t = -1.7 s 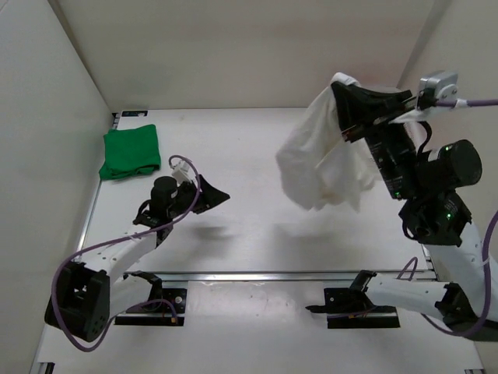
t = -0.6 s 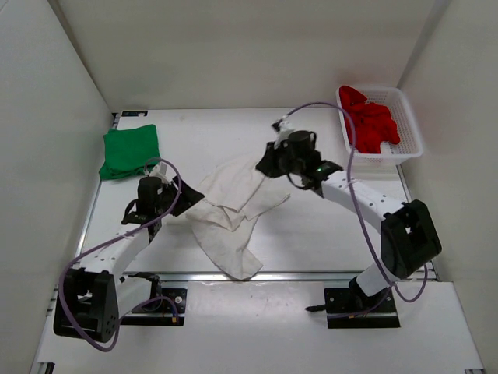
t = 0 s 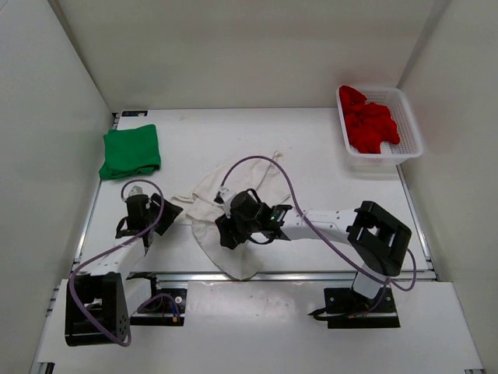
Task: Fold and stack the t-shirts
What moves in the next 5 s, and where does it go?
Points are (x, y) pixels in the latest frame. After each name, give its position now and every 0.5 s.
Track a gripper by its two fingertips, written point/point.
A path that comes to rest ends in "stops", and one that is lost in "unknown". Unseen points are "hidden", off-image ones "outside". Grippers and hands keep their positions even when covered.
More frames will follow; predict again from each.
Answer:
white t-shirt: (236, 210) (236, 210) (237, 210) (241, 207) (246, 205) (250, 203) (253, 204) (255, 205) (258, 205) (262, 203) (261, 184)
robot's left gripper: (172, 220)/(181, 208) (158, 204)/(165, 191) (162, 211)/(169, 200) (165, 213)/(171, 202) (173, 217)/(179, 209) (177, 228)/(189, 218) (177, 230)/(187, 223) (171, 233)/(178, 225) (168, 238)/(179, 227) (174, 230)/(188, 217) (182, 190)/(182, 190)
robot's right gripper: (222, 242)/(229, 235) (194, 226)/(204, 217) (204, 230)/(214, 221) (202, 251)/(211, 241) (230, 227)/(230, 227) (295, 210)/(295, 210) (298, 205)/(298, 205) (299, 200)/(299, 200) (304, 194)/(304, 194) (303, 180)/(303, 180) (300, 162)/(300, 162)

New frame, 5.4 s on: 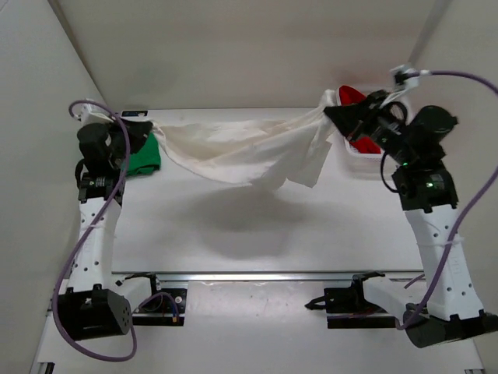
white t-shirt: (257, 148) (251, 163) (255, 107) (247, 151) (242, 171) (242, 171) (242, 171) (244, 170) (243, 167) stops
robot's left gripper: (150, 123)/(150, 123) (156, 120)/(156, 120) (136, 51)/(136, 51) (161, 183)/(161, 183) (144, 194)/(159, 175) (158, 209)/(173, 198) (152, 208)/(168, 196) (163, 188)/(163, 188) (159, 172)/(159, 172) (162, 168)/(162, 168) (145, 164)/(155, 154)
robot's right gripper: (327, 108)/(327, 108) (311, 127)/(311, 127) (342, 34)/(342, 34) (312, 176)/(312, 176) (306, 187)/(310, 188) (320, 209)/(328, 213) (318, 213)/(331, 220) (318, 209)/(318, 209) (304, 160)/(304, 160) (318, 179)/(318, 179) (312, 178)/(319, 182)

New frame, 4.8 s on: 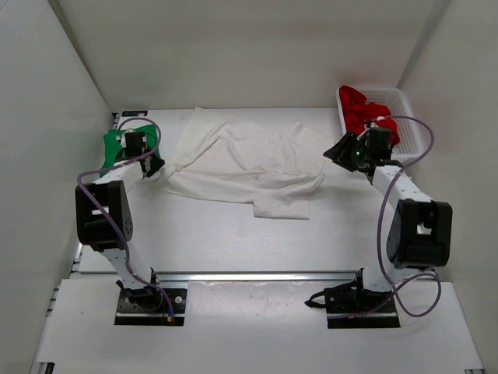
robot's left gripper: (155, 168)/(162, 162) (139, 176)/(140, 175) (137, 210)/(142, 205) (143, 197)/(149, 192) (142, 198)/(149, 193) (138, 190)/(147, 185) (141, 200)/(146, 197) (142, 195)/(143, 195) (147, 181)/(147, 181) (155, 177)/(155, 177) (155, 167)/(155, 167)
robot's right gripper: (325, 154)/(331, 159) (304, 216)/(305, 216) (303, 212)/(304, 212) (301, 210)/(302, 210) (302, 204)/(304, 204) (303, 209)/(304, 210) (303, 209)/(304, 209) (306, 210)/(308, 211) (312, 220)/(317, 223) (304, 215)/(304, 215) (295, 210)/(295, 210)

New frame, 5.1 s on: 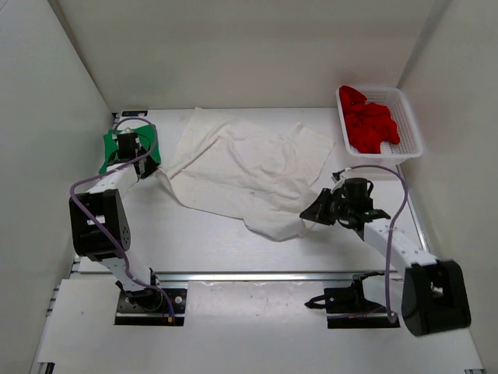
white t-shirt: (247, 171) (247, 172) (247, 172) (247, 172) (248, 173) (248, 174) (248, 173) (258, 154) (252, 143) (243, 163) (241, 85)
robot's left gripper: (155, 167)/(155, 167) (160, 161)/(160, 161) (160, 161)/(160, 161) (160, 162)/(160, 162) (160, 162)/(160, 162) (160, 163)/(160, 163) (161, 165)/(161, 165) (158, 130)/(158, 130) (125, 61)/(125, 61) (176, 116)/(176, 116) (130, 43)/(130, 43)
robot's right gripper: (300, 215)/(300, 215) (299, 218)/(307, 221) (299, 227)/(305, 229) (298, 229)/(304, 231) (296, 232)/(300, 233) (296, 241)/(299, 243) (296, 245)/(296, 245) (320, 133)/(320, 133) (350, 65)/(350, 65) (327, 91)/(327, 91) (387, 8)/(387, 8)

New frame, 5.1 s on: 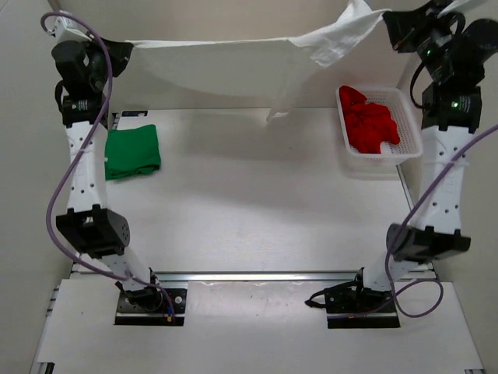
white t-shirt: (241, 67) (242, 147) (244, 166) (246, 168) (251, 128) (253, 151) (251, 111) (251, 150) (249, 182) (249, 180) (248, 173)
robot's left gripper: (129, 44)/(129, 44) (157, 173)/(157, 173) (156, 187)/(156, 187) (161, 169)/(161, 169) (121, 51)/(121, 51) (162, 91)/(162, 91) (134, 44)/(134, 44) (150, 166)/(150, 166) (156, 208)/(156, 208) (161, 198)/(161, 198) (160, 176)/(160, 176)
robot's right gripper: (383, 16)/(383, 16) (326, 192)/(326, 192) (333, 209)/(333, 209) (334, 195)/(334, 195) (391, 51)/(391, 51) (352, 80)/(352, 80) (402, 34)/(402, 34) (348, 176)/(348, 176) (337, 223)/(337, 223) (331, 192)/(331, 192) (331, 166)/(331, 166)

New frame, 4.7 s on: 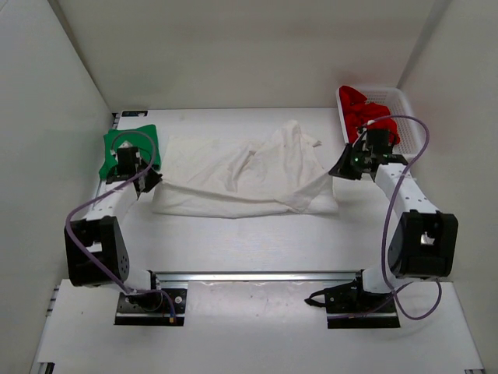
robot's left gripper: (159, 179)/(159, 179) (161, 177)/(161, 177) (156, 176)/(156, 176) (155, 196)/(155, 196) (158, 206)/(158, 206) (158, 180)/(158, 180) (159, 174)/(160, 173) (146, 195)/(148, 192) (153, 208)/(157, 200) (155, 191)/(155, 191) (156, 191)/(156, 191)
robot's right gripper: (331, 173)/(331, 173) (330, 160)/(330, 160) (327, 158)/(327, 158) (339, 202)/(339, 202) (333, 201)/(333, 201) (332, 166)/(332, 166) (325, 156)/(325, 156) (326, 172)/(326, 172) (315, 205)/(319, 206) (329, 209)/(336, 215) (329, 196)/(333, 201)

